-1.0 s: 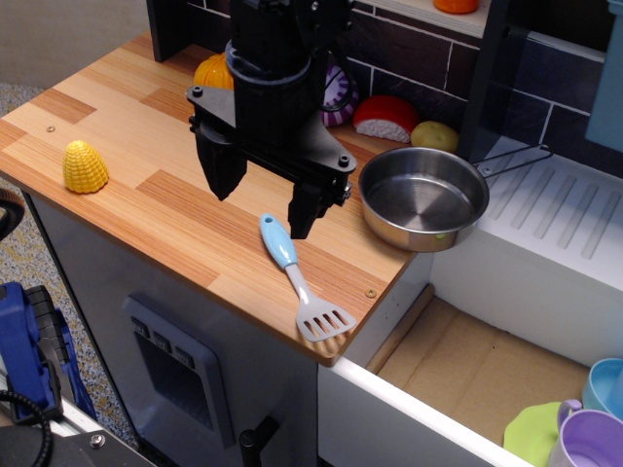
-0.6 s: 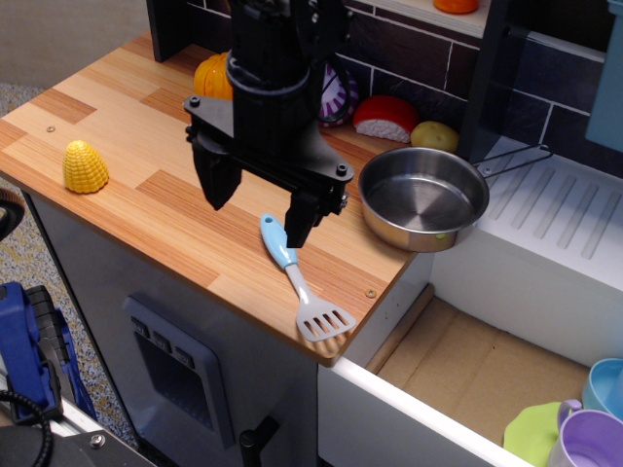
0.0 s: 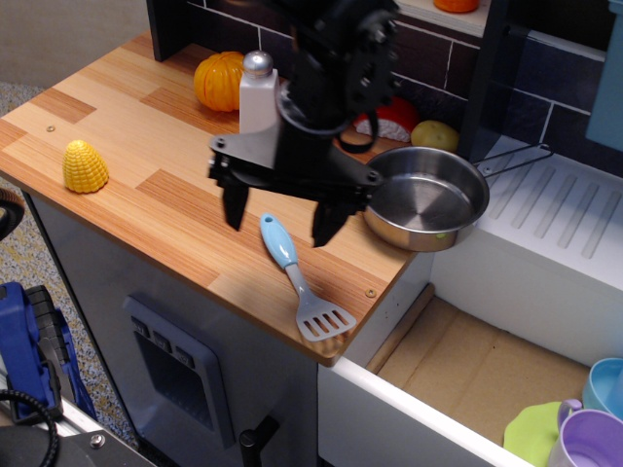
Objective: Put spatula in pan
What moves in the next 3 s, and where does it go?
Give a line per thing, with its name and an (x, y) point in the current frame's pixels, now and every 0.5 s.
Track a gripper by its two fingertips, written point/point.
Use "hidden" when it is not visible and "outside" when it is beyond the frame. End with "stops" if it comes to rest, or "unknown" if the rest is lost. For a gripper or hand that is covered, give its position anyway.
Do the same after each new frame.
gray spatula with blue handle: (304, 283) (304, 283) (304, 283) (299, 286) (291, 290) (338, 238) (385, 187)
black robot gripper: (237, 230)/(317, 246) (252, 243)/(330, 252) (243, 255)/(319, 256) (260, 258)/(318, 259) (277, 250)/(311, 254) (342, 198)/(371, 208) (406, 147)/(430, 162)

